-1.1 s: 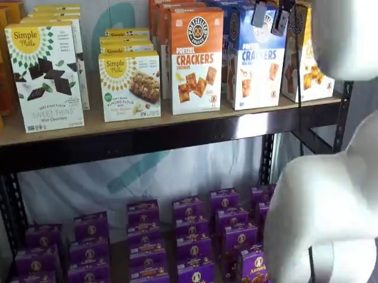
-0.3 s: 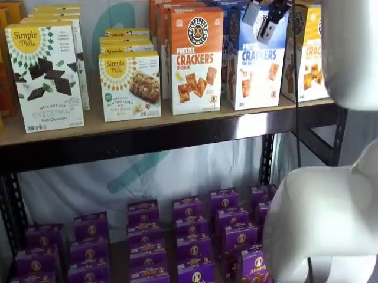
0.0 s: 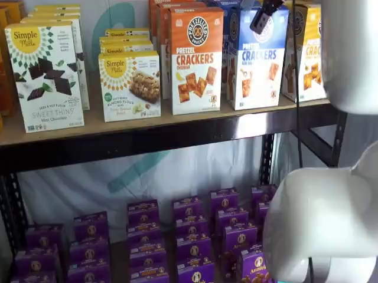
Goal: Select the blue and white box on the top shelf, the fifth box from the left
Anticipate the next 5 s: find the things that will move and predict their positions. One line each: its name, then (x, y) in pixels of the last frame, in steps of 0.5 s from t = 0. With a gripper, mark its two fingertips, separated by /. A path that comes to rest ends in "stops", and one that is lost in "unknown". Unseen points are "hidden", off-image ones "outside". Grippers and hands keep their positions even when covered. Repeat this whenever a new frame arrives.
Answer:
blue and white pretzel crackers box: (256, 57) (256, 57) (256, 57) (256, 57) (256, 57) (257, 57) (257, 57) (258, 57) (258, 57) (260, 57) (264, 58)
robot gripper: (245, 9)/(255, 32) (248, 2)/(252, 23) (250, 4)/(255, 24) (252, 8)/(258, 28) (254, 12)/(260, 32) (255, 18)/(262, 36) (254, 23)/(261, 38) (253, 27)/(260, 39) (253, 28)/(260, 39) (255, 28)/(262, 38) (258, 26)/(266, 37)

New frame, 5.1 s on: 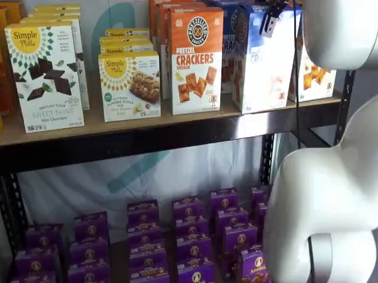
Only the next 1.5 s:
blue and white pretzel crackers box: (265, 58) (271, 66) (276, 74) (282, 82)
robot gripper: (258, 26)/(266, 37) (265, 33)/(273, 44) (271, 40)/(280, 51) (278, 47)/(287, 59)

